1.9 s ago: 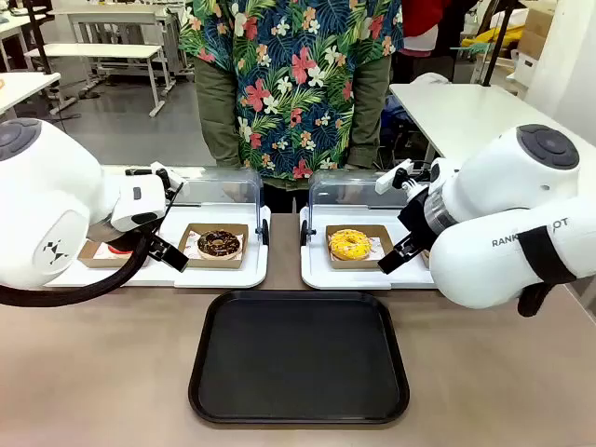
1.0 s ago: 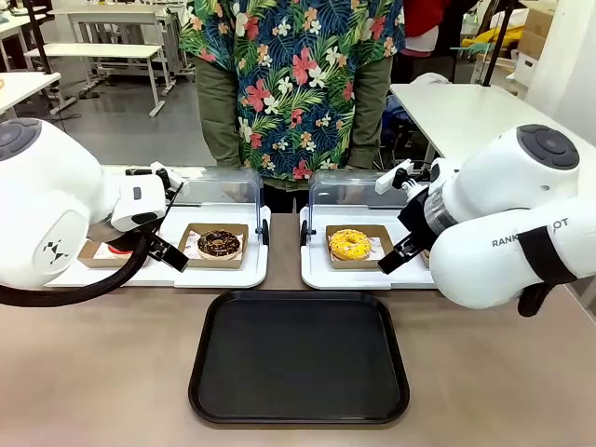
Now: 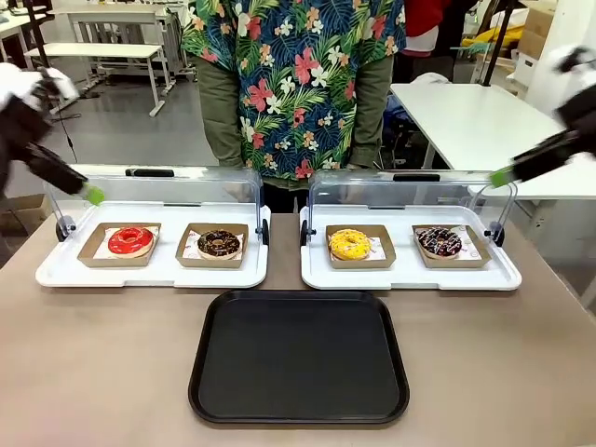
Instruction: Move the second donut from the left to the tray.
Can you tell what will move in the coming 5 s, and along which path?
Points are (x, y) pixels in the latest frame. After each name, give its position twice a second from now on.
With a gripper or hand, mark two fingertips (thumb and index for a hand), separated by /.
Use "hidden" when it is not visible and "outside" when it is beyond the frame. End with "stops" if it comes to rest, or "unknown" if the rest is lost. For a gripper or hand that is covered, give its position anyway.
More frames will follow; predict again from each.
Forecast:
robot's left gripper: (103, 202)/(88, 185) (27, 190)/(34, 169) (17, 185)/(25, 163) stops
robot's right gripper: (514, 167)/(490, 181) outside outside outside outside stops

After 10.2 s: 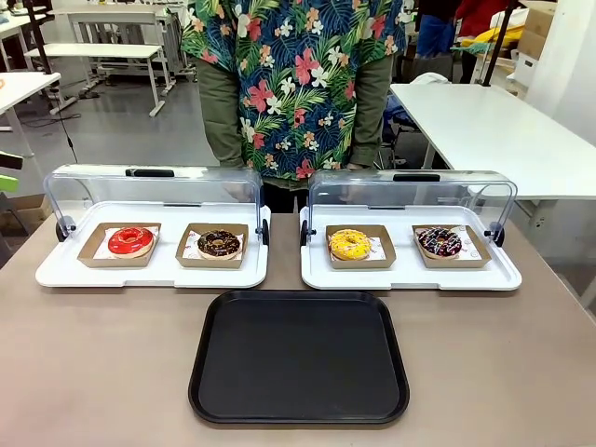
hand on the left: (246, 193)/(240, 202) (246, 172)/(240, 183) (237, 159)/(232, 176) (222, 152)/(221, 177) (222, 151)/(221, 177) (218, 150)/(220, 177) (213, 149)/(216, 175) (223, 145)/(218, 175) stops
hand on the right: (342, 195)/(346, 204) (340, 195)/(345, 204) (338, 194)/(343, 203) (335, 193)/(340, 202) (324, 190)/(328, 200) (323, 187)/(328, 197) (341, 193)/(346, 202) (360, 197)/(365, 205) (357, 196)/(361, 204) stops
robot's left gripper: (15, 186)/(21, 163) (15, 186)/(21, 163) (15, 186)/(21, 163) (15, 186)/(21, 163) (15, 186)/(21, 163) (15, 186)/(21, 163) (15, 186)/(21, 163) (78, 181)/(88, 151) (153, 224)/(165, 190) (170, 261)/(181, 226) (175, 263)/(186, 231)

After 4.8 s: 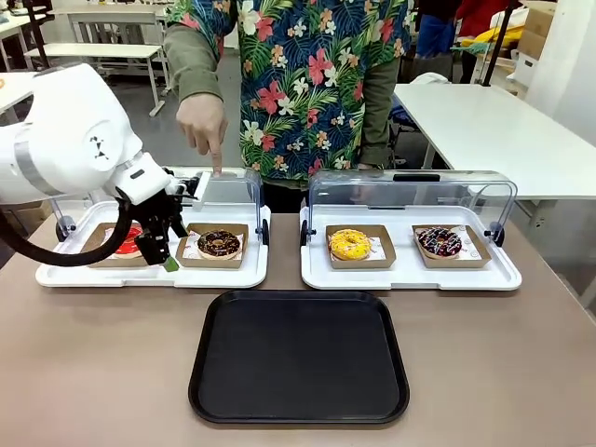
robot's left gripper: (173, 268)/(185, 236) (177, 266)/(188, 234) (176, 266)/(187, 235) (178, 263)/(188, 233) (180, 265)/(190, 236) (182, 271)/(192, 242) (186, 264)/(189, 256) (186, 266)/(189, 257) (187, 261)/(187, 261) (188, 260)/(188, 260) (186, 254)/(186, 253)

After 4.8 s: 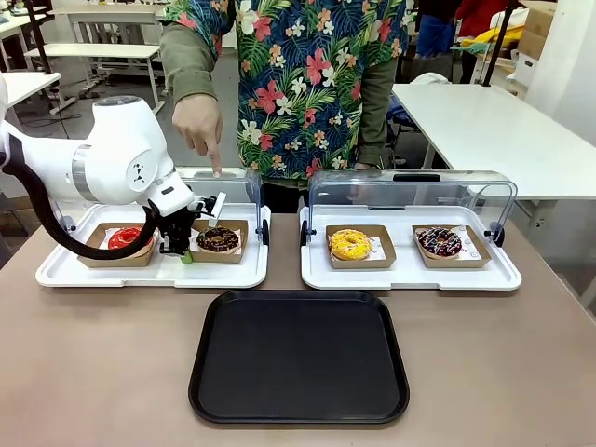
chocolate sprinkle donut in cardboard box: (213, 240) (211, 234) (210, 228) (226, 253) (266, 289) (299, 319) (305, 333) (305, 338) stops
hand on the left: (219, 143)/(218, 176) (234, 167)/(230, 189) (249, 191)/(243, 201) stops
robot's left gripper: (188, 259)/(188, 259) (184, 250)/(184, 249) (181, 250)/(181, 249) (187, 276)/(187, 276) (243, 325)/(243, 324) (264, 356)/(264, 355) (272, 368)/(272, 367) (267, 386)/(273, 355) (265, 389)/(272, 343) (266, 374)/(275, 320) (267, 367)/(276, 312)

